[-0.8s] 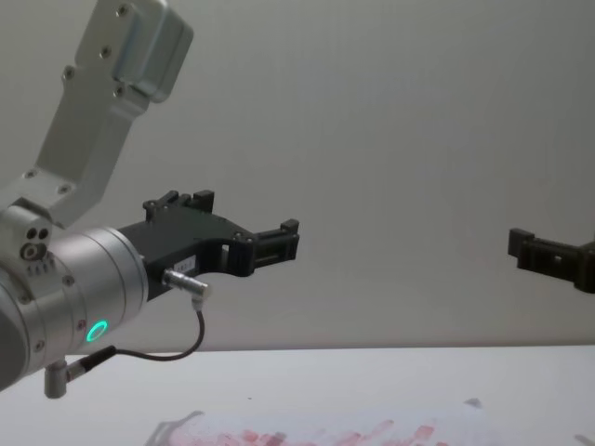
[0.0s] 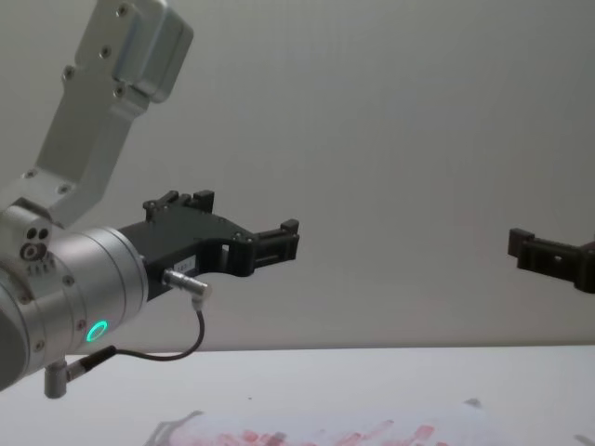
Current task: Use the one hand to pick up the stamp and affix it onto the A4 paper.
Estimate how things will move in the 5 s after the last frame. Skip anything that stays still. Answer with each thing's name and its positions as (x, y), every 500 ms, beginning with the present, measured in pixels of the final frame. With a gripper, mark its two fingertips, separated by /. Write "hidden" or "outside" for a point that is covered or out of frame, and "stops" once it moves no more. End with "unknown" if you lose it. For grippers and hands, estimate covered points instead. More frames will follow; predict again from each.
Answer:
right gripper: (515, 242)/(593, 214) (521, 245)/(593, 218) (528, 249)/(593, 222) outside outside outside outside outside outside outside outside

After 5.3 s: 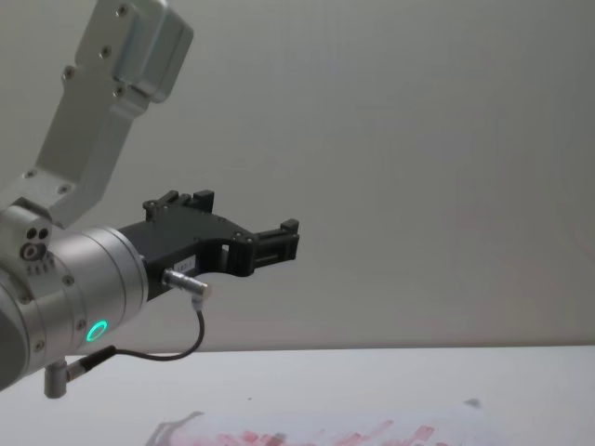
wooden stamp: hidden (546, 344) (510, 418) hidden hidden hidden (544, 313) hidden hidden hidden hidden
right gripper: outside (519, 326)/(546, 319) (485, 404)/(511, 395) outside outside outside (519, 295)/(546, 288) outside outside outside outside

